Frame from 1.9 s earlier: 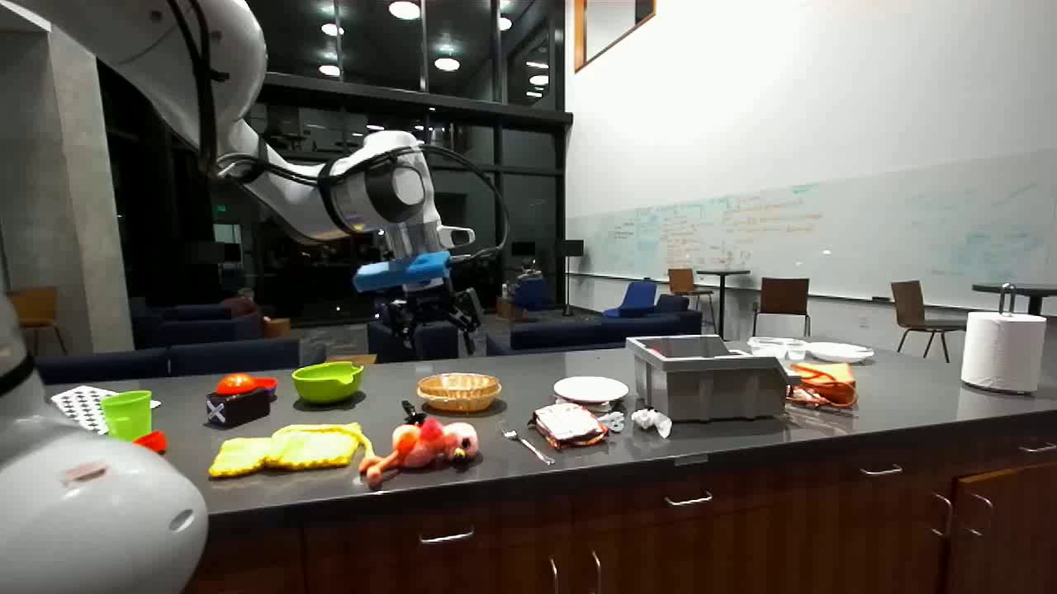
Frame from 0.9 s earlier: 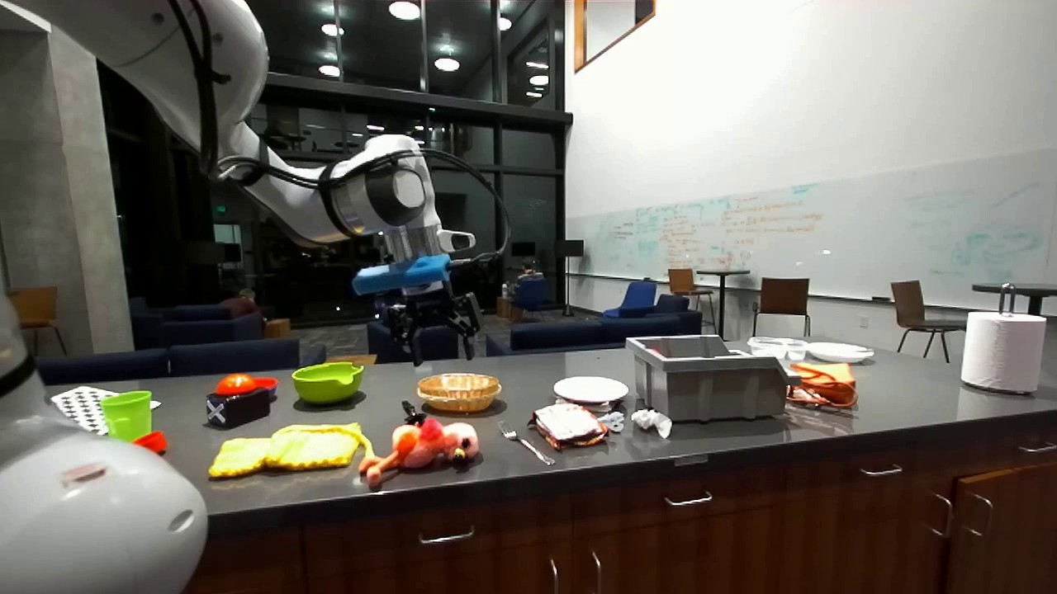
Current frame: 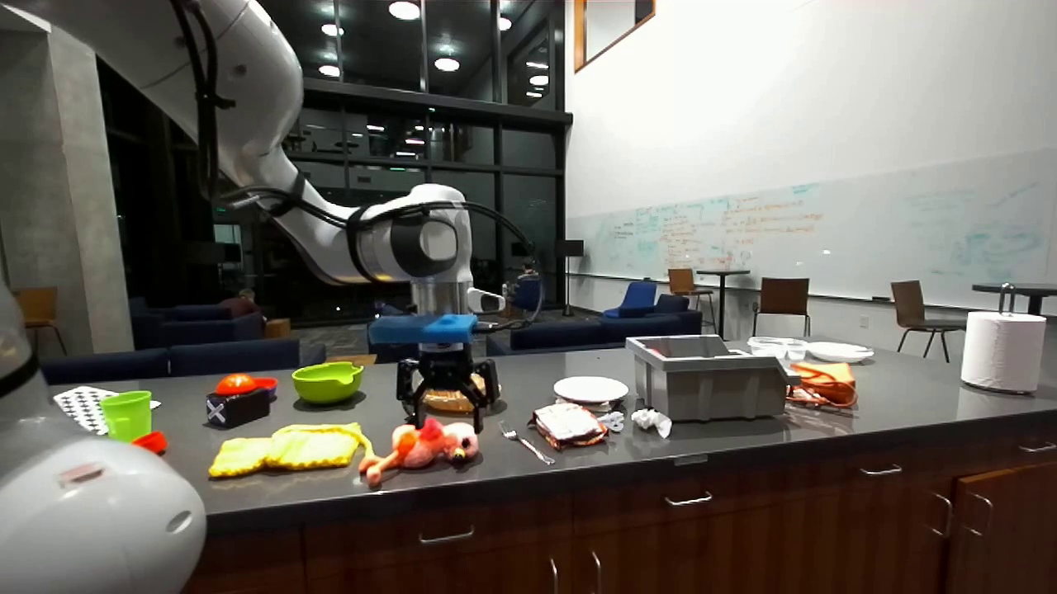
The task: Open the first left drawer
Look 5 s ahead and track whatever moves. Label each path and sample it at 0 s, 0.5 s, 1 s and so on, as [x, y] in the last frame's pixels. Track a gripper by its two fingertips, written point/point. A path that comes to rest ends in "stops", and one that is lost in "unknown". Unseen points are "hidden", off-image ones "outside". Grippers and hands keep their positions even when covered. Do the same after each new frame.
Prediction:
gripper: [478, 431]/[424, 429] [476, 484]/[424, 464] [460, 526]/[417, 491] [431, 547]/[402, 498] [420, 549]/[396, 497] [402, 550]/[382, 495] [376, 550]/[372, 488] [368, 534]/[378, 471] [392, 526]/[406, 465] [439, 534]/[446, 477] [450, 534]/[459, 478]

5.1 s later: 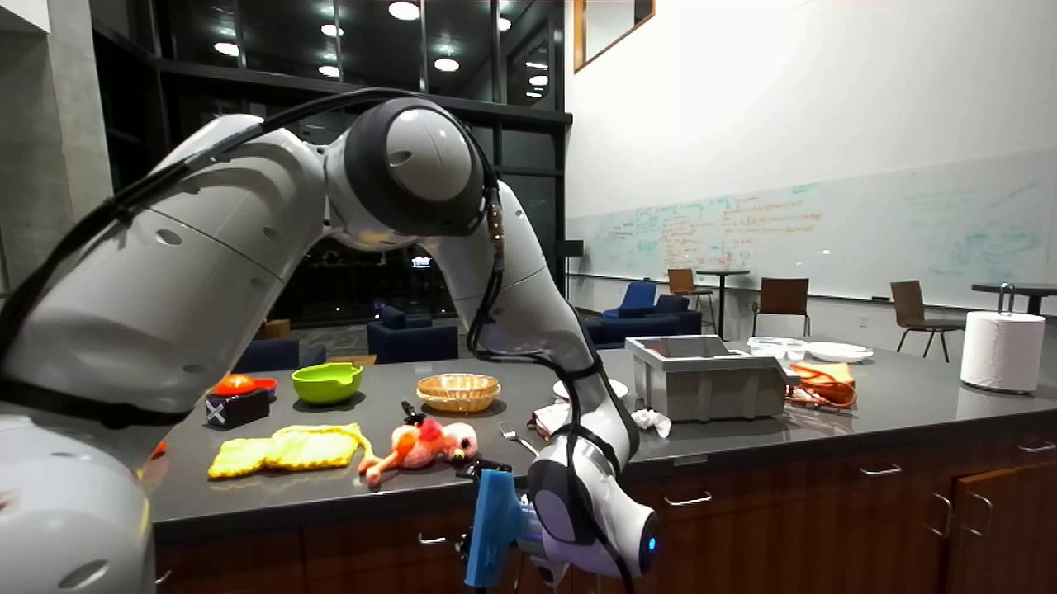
gripper: [449, 534]/[459, 478] [449, 534]/[458, 478] [458, 529]/[464, 476] [449, 546]/[450, 494] [440, 539]/[438, 494] [432, 542]/[425, 499] [430, 542]/[423, 500] [451, 540]/[437, 502] [461, 547]/[447, 508] [464, 556]/[453, 518] [460, 557]/[453, 521]

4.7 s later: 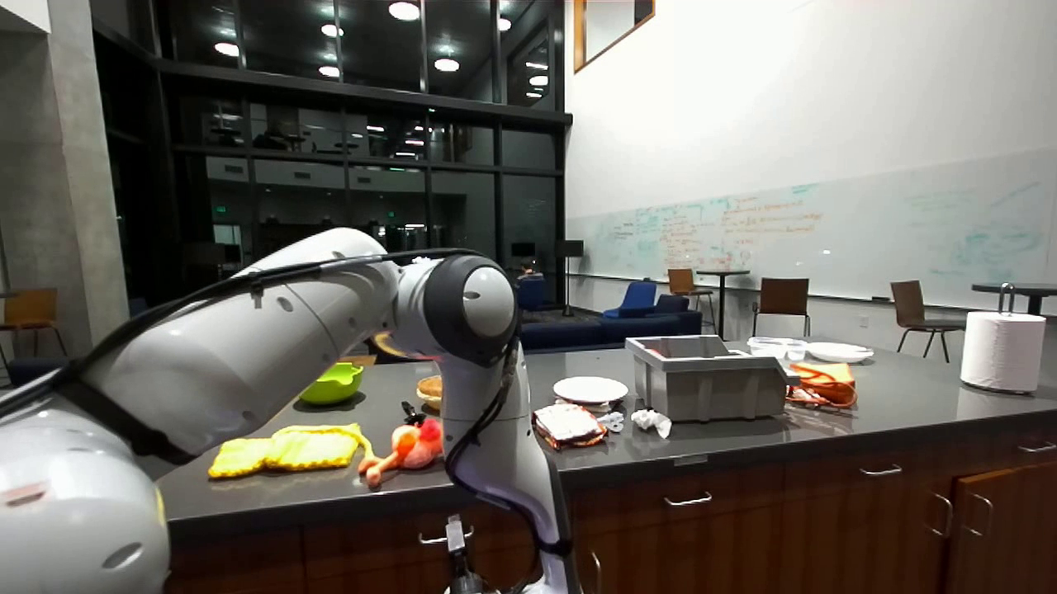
gripper: [463, 556]/[453, 519] [460, 559]/[453, 523] [460, 563]/[451, 526] [454, 563]/[443, 526] [458, 555]/[446, 519] [457, 548]/[449, 522] [454, 534]/[452, 527] [454, 534]/[452, 527] [455, 537]/[453, 530] [457, 548]/[455, 541] [464, 558]/[462, 551]

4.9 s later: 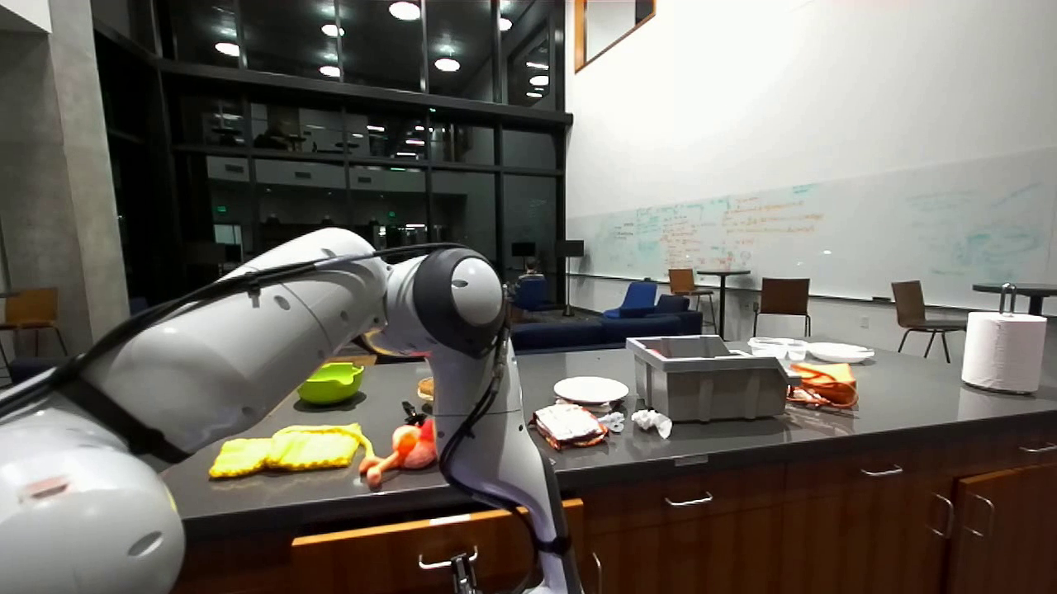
gripper: [463, 557]/[461, 550] [470, 565]/[468, 557] [505, 579]/[503, 571] [521, 592]/[516, 576] outside/[512, 560] [523, 586]/[504, 545] [513, 581]/[496, 541] outside/[485, 561] outside/[492, 568] outside/[508, 561] [552, 590]/[509, 560]

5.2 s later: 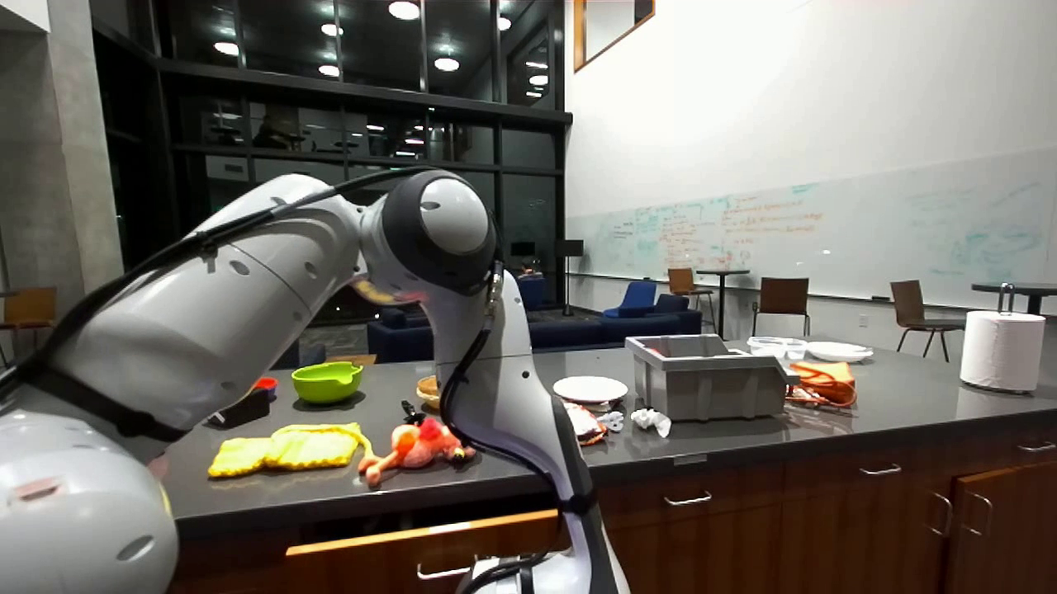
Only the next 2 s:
gripper: [548, 583]/[502, 558] [573, 532]/[522, 519] [553, 515]/[499, 505] [548, 508]/[495, 498] [548, 508]/[495, 498]

